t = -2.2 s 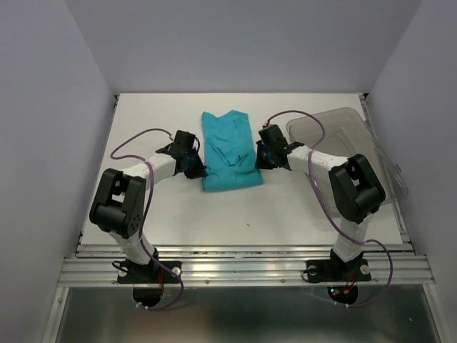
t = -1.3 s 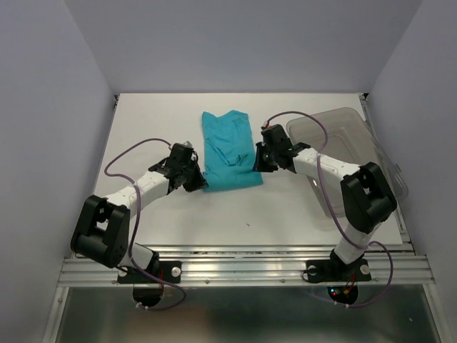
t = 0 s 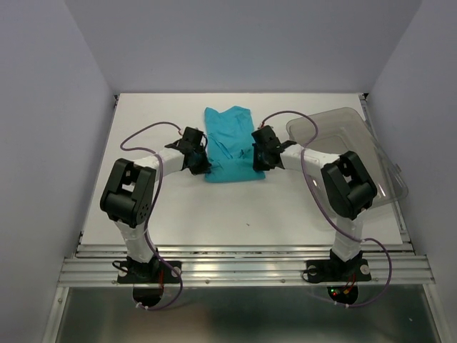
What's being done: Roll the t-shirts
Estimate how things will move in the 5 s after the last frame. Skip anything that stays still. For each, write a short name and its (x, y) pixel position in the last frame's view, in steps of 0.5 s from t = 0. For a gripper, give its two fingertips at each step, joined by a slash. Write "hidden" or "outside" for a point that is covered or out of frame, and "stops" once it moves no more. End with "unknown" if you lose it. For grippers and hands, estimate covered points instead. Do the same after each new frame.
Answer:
teal t-shirt: (232, 146) (232, 146) (232, 146) (231, 151) (226, 163) (223, 167) (223, 168) (222, 169) (213, 172) (208, 176) (208, 176)
robot's left gripper: (209, 171)/(209, 171) (211, 135)/(211, 135) (214, 132)/(214, 132) (207, 143)/(207, 143) (194, 178)/(194, 178) (191, 172)/(191, 172) (202, 170)/(208, 168) (197, 172)/(203, 170) (194, 170)/(201, 168) (204, 174)/(212, 174) (226, 196)/(234, 199)
robot's right gripper: (256, 167)/(257, 167) (248, 154)/(249, 154) (252, 164)/(253, 164) (256, 166)/(257, 166) (255, 159)/(256, 159) (252, 163)/(253, 163) (254, 175)/(255, 175) (250, 182)/(251, 182) (236, 191)/(237, 191) (241, 182)/(251, 182) (280, 168)/(297, 173)

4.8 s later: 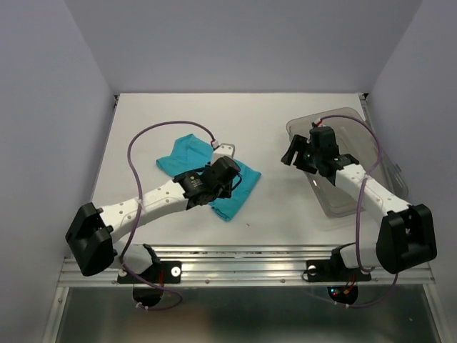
robot's left gripper: (220, 186)/(227, 187) (229, 211)/(244, 219) (229, 212)/(241, 219) (233, 211)/(237, 213) (237, 205)/(237, 205) (235, 206)/(235, 206) (236, 208)/(236, 208) (226, 210)/(243, 216) (235, 205)/(253, 213) (235, 205)/(246, 210) (245, 206)/(245, 206)
robot's right gripper: (280, 160)/(296, 165) (280, 169)/(296, 175) (277, 171)/(294, 176) (275, 175)/(291, 179) (264, 177)/(281, 181) (247, 180)/(263, 187) (242, 182)/(256, 190) (245, 185)/(246, 185) (245, 185)/(246, 186) (245, 184)/(246, 185) (243, 182)/(259, 191)

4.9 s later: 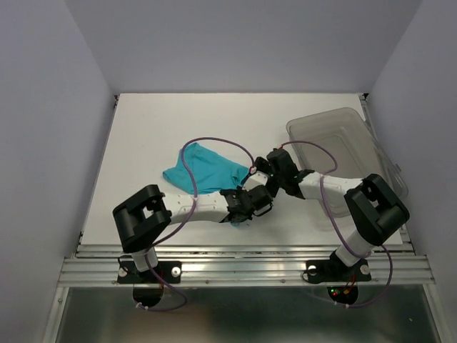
teal t-shirt: (212, 181) (216, 183) (224, 186) (224, 187) (223, 187) (218, 185) (214, 184) stops
robot's left gripper: (243, 207)/(244, 207) (244, 206)/(245, 206) (244, 204)/(244, 204) (243, 204)/(243, 204) (242, 204)/(243, 204) (228, 197)/(240, 195) (222, 192)/(228, 192) (223, 200)/(223, 200) (220, 199)/(220, 199) (223, 187)/(231, 187) (229, 202)/(243, 205)
robot's right gripper: (242, 182)/(256, 190) (249, 168)/(267, 176) (255, 164)/(274, 172) (261, 171)/(266, 173) (257, 187)/(257, 187) (244, 177)/(244, 177) (238, 177)/(239, 177) (236, 172)/(237, 172) (231, 168)/(232, 168) (249, 149)/(259, 151) (276, 162)/(289, 166)

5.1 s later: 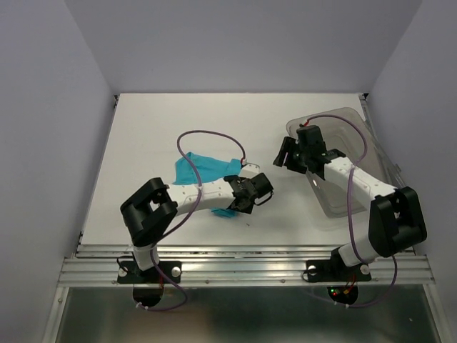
teal t-shirt: (214, 184) (214, 184) (219, 190) (220, 196) (218, 196) (218, 195) (219, 195) (222, 197) (224, 200) stops
robot's left gripper: (230, 203)/(243, 206) (236, 206)/(236, 206) (245, 209)/(245, 209) (244, 211)/(246, 211) (231, 200)/(248, 204) (240, 208)/(256, 212) (240, 209)/(241, 210) (240, 208)/(240, 208) (243, 211)/(243, 211) (237, 209)/(237, 209) (235, 210)/(235, 210)
robot's right gripper: (275, 162)/(288, 167) (265, 166)/(282, 171) (248, 178)/(264, 184) (242, 187)/(243, 188) (239, 184)/(240, 185) (239, 184)/(241, 185) (240, 185)/(241, 185) (237, 177)/(255, 184) (246, 168)/(265, 175) (249, 170)/(264, 175) (247, 184)/(247, 184)

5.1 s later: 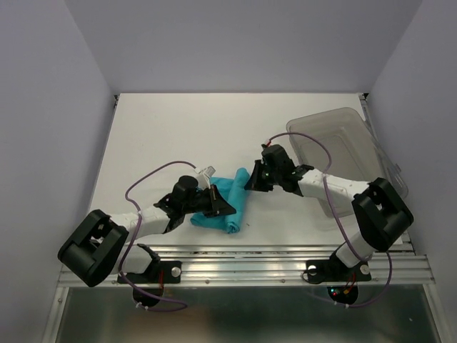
robot's left gripper: (234, 210)/(234, 210) (220, 213)/(234, 210) (207, 198)/(221, 195) (212, 201)/(212, 201) (199, 200)/(199, 200) (198, 209)/(198, 209) (205, 198)/(205, 198) (196, 181)/(196, 181) (216, 188)/(216, 188) (225, 201)/(234, 201) (222, 216)/(236, 222)
robot's right gripper: (244, 188)/(244, 188) (234, 190)/(234, 190) (231, 192)/(231, 192) (228, 181)/(228, 181) (214, 198)/(214, 198) (210, 217)/(210, 217) (213, 218)/(213, 217) (226, 187)/(227, 186) (243, 180)/(244, 180) (245, 174)/(252, 175) (257, 172)/(271, 174)

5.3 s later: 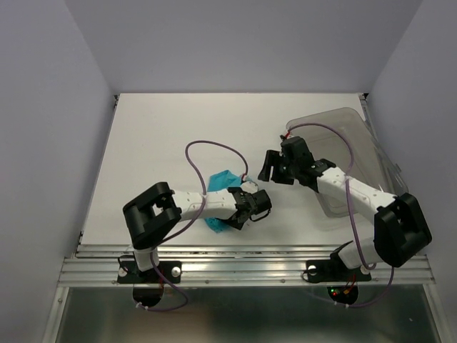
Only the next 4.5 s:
teal t-shirt: (225, 200) (231, 198) (236, 199) (236, 198) (236, 198) (239, 196) (240, 194) (239, 192) stops
robot's left gripper: (221, 217)/(232, 222) (233, 212)/(233, 212) (241, 213)/(241, 214) (242, 213)/(243, 213) (230, 208)/(246, 215) (236, 211)/(253, 220) (239, 214)/(239, 214) (242, 209)/(243, 209) (241, 209)/(243, 209) (237, 209)/(238, 209)
robot's right gripper: (259, 177)/(273, 179) (253, 189)/(271, 194) (244, 188)/(260, 195) (244, 187)/(255, 193) (249, 186)/(251, 187) (248, 184)/(250, 185) (249, 184)/(251, 185) (251, 176)/(263, 181) (258, 169)/(272, 174) (261, 177)/(262, 177)

